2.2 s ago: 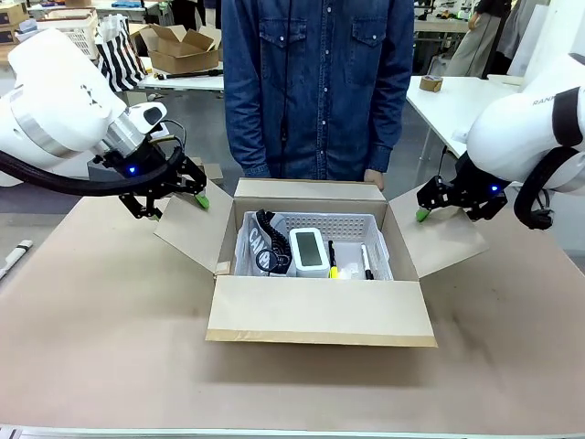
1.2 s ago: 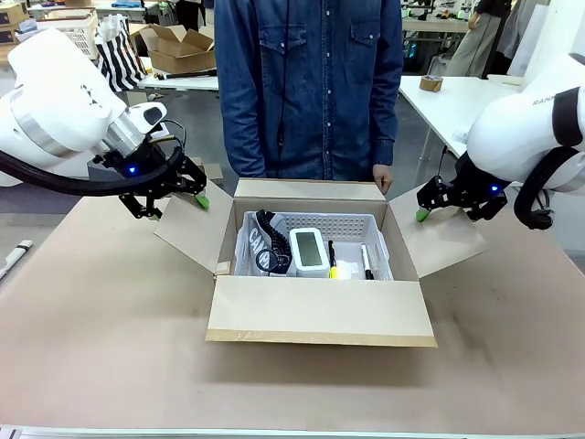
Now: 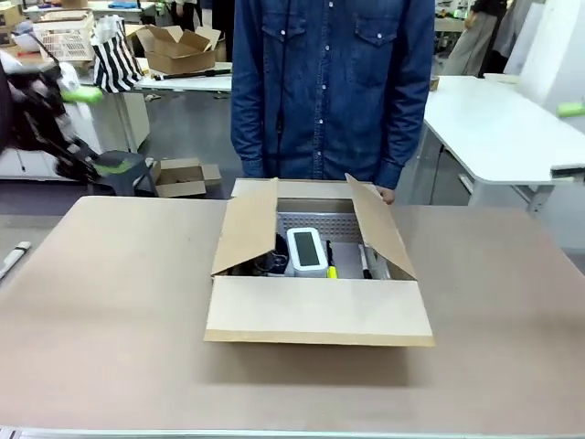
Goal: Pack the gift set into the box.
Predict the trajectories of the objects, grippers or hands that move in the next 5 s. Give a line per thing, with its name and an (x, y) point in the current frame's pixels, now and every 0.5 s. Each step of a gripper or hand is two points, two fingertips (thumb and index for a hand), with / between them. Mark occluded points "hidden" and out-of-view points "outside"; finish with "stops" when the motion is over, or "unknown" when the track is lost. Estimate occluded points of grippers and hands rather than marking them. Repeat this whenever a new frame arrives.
hand on the left: outside (261, 186)/(253, 196) (261, 186)/(256, 208) (261, 183)/(260, 218) (239, 203)/(240, 240) (203, 240)/(205, 272) (232, 249)/(232, 266) (271, 247)/(264, 289) (264, 230)/(234, 265) (278, 205)/(243, 228) (284, 199)/(248, 220)
hand on the right: (378, 194)/(386, 203) (380, 189)/(387, 201) (370, 198)/(377, 209) (365, 208)/(371, 217) (358, 209)/(365, 219) (349, 203)/(357, 218) (335, 202)/(355, 214) (335, 200)/(340, 214) (334, 214)/(358, 228) (348, 237)/(380, 261) (350, 226)/(378, 250)
robot's left gripper: (102, 100)/(125, 161) (98, 72)/(120, 136) (102, 79)/(121, 142) stops
robot's right gripper: (556, 172)/(561, 115) (575, 147)/(581, 85) (574, 151)/(580, 90) stops

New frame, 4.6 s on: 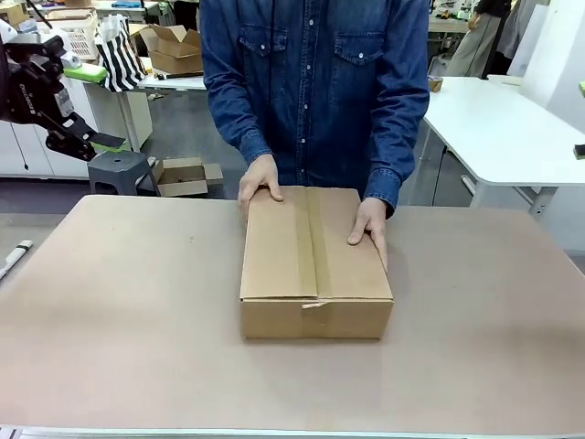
hand on the right: (351, 242)/(385, 269) (350, 222)/(377, 245) (349, 204)/(370, 220) (349, 200)/(369, 215) stops
robot's left gripper: (101, 79)/(121, 142) (101, 79)/(121, 142) (101, 79)/(121, 142) (101, 79)/(121, 142) (101, 79)/(121, 142) (158, 108)/(170, 148) (248, 148)/(251, 141) (230, 169)/(235, 156) (264, 231)/(269, 204) (283, 234)/(284, 203) (284, 246)/(285, 217)
robot's right gripper: (575, 151)/(580, 90) (575, 151)/(580, 90) (575, 151)/(580, 90) (575, 151)/(580, 90) (575, 151)/(580, 90) (514, 141)/(515, 93) (377, 165)/(379, 166) (374, 178)/(377, 192) (350, 198)/(355, 230) (328, 231)/(333, 262) (329, 230)/(333, 259)

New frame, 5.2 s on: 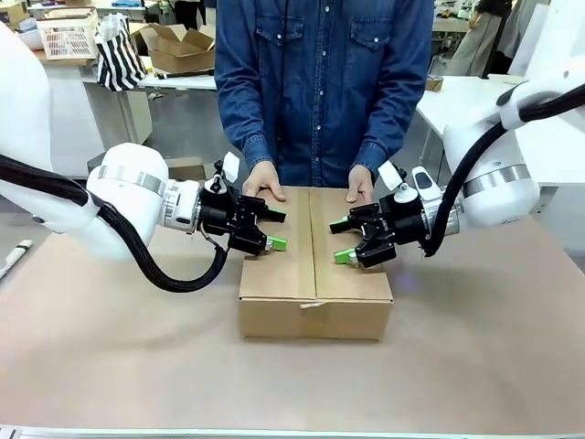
brown tape roll: (431, 83) (431, 83) (431, 83) (431, 83) (433, 81) (437, 78) (428, 78) (369, 94) (351, 110) (341, 118) (328, 132)
hand on the left: (284, 200)/(249, 219) (282, 198)/(247, 215) (287, 186)/(270, 197) outside outside outside (407, 110)/(398, 122) (356, 104)/(359, 115) (326, 92)/(327, 103) (329, 96)/(325, 111) (332, 186)/(325, 208)
hand on the right: (350, 201)/(369, 215) (351, 200)/(369, 210) (356, 186)/(357, 196) (399, 140)/(390, 154) (430, 101)/(425, 116) (436, 78)/(439, 92) (431, 62)/(439, 76) (378, 72)/(381, 90) (355, 86)/(358, 102) (343, 92)/(350, 110) (332, 110)/(337, 131)

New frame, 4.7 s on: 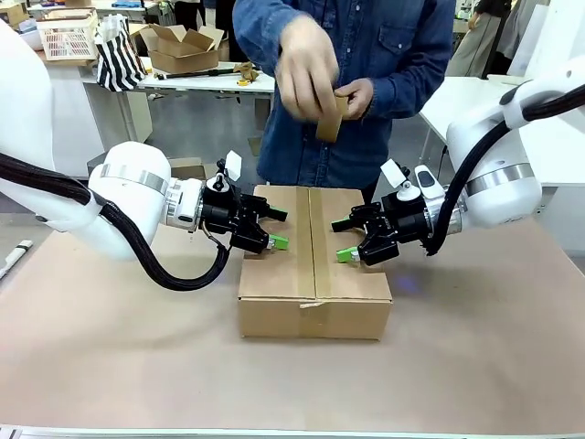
brown tape roll: (332, 119) (325, 140) (322, 150) (320, 152) (319, 154) (316, 148) (314, 170) (329, 178) (348, 183) (367, 188) hidden
hand on the left: (335, 102)/(331, 120) (329, 242)/(321, 266) (325, 300)/(315, 329) (323, 308)/(310, 327) (351, 297)/(324, 322) (348, 294)/(324, 326) (344, 244)/(323, 292) (338, 220)/(319, 261) (331, 203)/(315, 231) (324, 186)/(311, 201) outside
hand on the right: (335, 92)/(344, 112) (329, 122)/(332, 143) (327, 135)/(329, 155) (325, 136)/(327, 155) (325, 140)/(327, 158) (319, 142)/(324, 160) (317, 159)/(321, 175) (331, 170)/(337, 182) (350, 179)/(357, 188) (369, 188)/(378, 193) (370, 193)/(378, 197)

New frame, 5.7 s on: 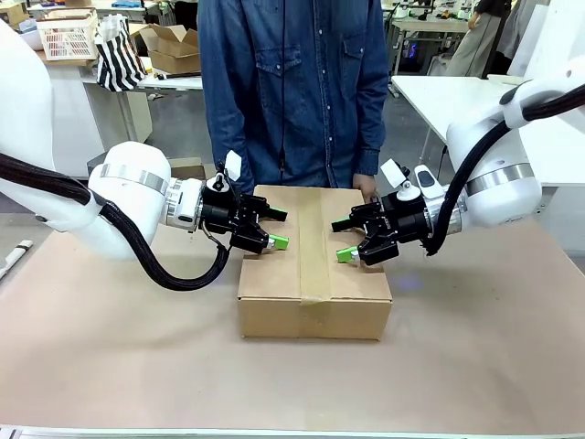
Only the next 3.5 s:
robot's left gripper: (288, 244)/(287, 217) (288, 244)/(287, 217) (287, 182)/(289, 179) (242, 136)/(246, 165) (239, 153)/(239, 188) (218, 167)/(218, 212) (224, 167)/(222, 210) (224, 168)/(223, 210)
robot's right gripper: (332, 230)/(337, 256) (332, 230)/(337, 256) (331, 227)/(336, 247) (331, 227)/(336, 247) (330, 227)/(335, 243) (333, 225)/(337, 240) (404, 181)/(416, 152) (424, 180)/(439, 144)

